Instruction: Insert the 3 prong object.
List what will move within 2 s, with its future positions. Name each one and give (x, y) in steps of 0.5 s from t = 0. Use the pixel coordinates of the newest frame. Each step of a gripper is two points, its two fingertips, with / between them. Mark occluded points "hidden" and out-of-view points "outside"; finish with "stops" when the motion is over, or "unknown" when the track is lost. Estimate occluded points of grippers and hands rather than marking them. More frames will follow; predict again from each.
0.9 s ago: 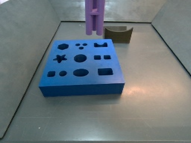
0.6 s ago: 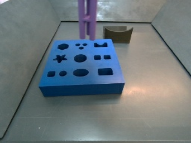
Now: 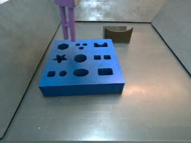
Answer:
purple three-prong peg: (67, 11) (61, 16) (70, 21) (76, 24) (81, 27)
robot gripper: (76, 6)/(57, 3) (68, 12)/(53, 9) (75, 18)/(62, 15) (80, 22)/(70, 18) (85, 26)/(78, 22)

